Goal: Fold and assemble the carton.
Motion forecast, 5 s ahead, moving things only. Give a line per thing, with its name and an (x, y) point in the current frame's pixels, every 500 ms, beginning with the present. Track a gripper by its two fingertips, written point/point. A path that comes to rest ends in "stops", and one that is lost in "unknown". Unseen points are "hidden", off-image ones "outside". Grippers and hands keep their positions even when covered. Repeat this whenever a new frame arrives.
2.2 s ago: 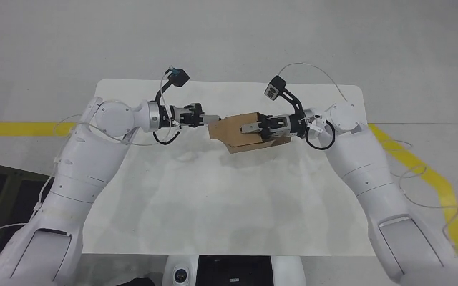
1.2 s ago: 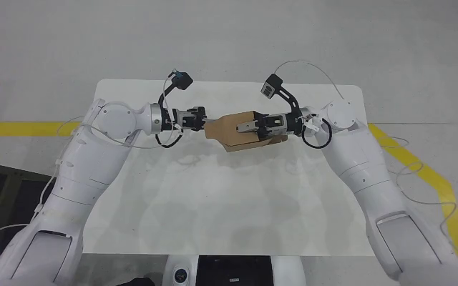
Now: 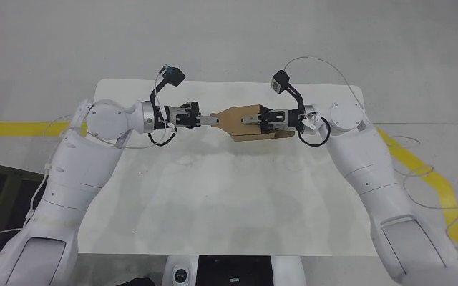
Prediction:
brown cardboard carton: (250, 123) (250, 121) (250, 120) (248, 121) (246, 122) (243, 123) (247, 126) (239, 137) (240, 142) (245, 144) (245, 144)
robot's left gripper: (198, 111)/(217, 121) (196, 111)/(218, 121) (196, 111)/(217, 120) (202, 114)/(222, 124) (208, 113)/(226, 123) (213, 115)/(229, 126) (202, 104)/(220, 120) (195, 100)/(213, 137) (204, 114)/(215, 157) (219, 120)/(226, 164) (225, 121)/(232, 164)
robot's right gripper: (241, 120)/(241, 120) (241, 119)/(241, 119) (240, 117)/(240, 117) (237, 118)/(237, 118) (233, 121)/(233, 121) (233, 121)/(233, 121) (236, 120)/(236, 120) (226, 133)/(227, 133) (226, 131)/(230, 139) (236, 132)/(243, 146) (251, 129)/(257, 143)

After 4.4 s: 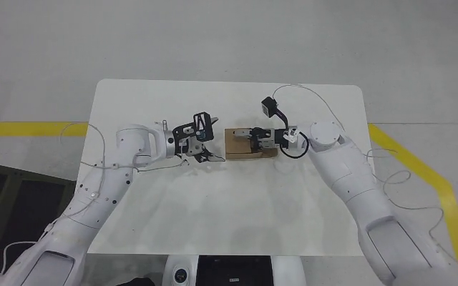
brown cardboard carton: (245, 144) (245, 144) (245, 144) (246, 144) (244, 141) (242, 141) (237, 143) stops
robot's left gripper: (216, 119)/(223, 163) (224, 121)/(231, 164) (225, 119)/(235, 160) (229, 120)/(238, 161) (228, 120)/(238, 160) (228, 121)/(238, 160) (224, 121)/(233, 160) stops
robot's right gripper: (234, 132)/(240, 144) (248, 129)/(253, 144) (262, 132)/(269, 144) (262, 153)/(262, 153) (263, 148)/(263, 148) (260, 151)/(260, 151) (243, 147)/(243, 147) (233, 145)/(233, 145) (235, 142)/(236, 142) (243, 141)/(243, 141) (248, 138)/(248, 138)

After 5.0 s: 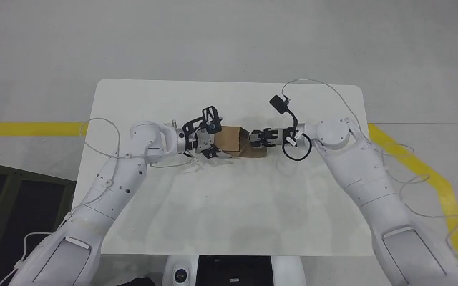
robot's right gripper: (248, 138)/(248, 138) (239, 142)/(239, 142) (231, 144)/(231, 144) (234, 140)/(234, 140) (259, 133)/(262, 135) (265, 141)/(270, 144) (257, 143)/(262, 147) (249, 139)/(254, 143) (242, 135)/(246, 140) stops

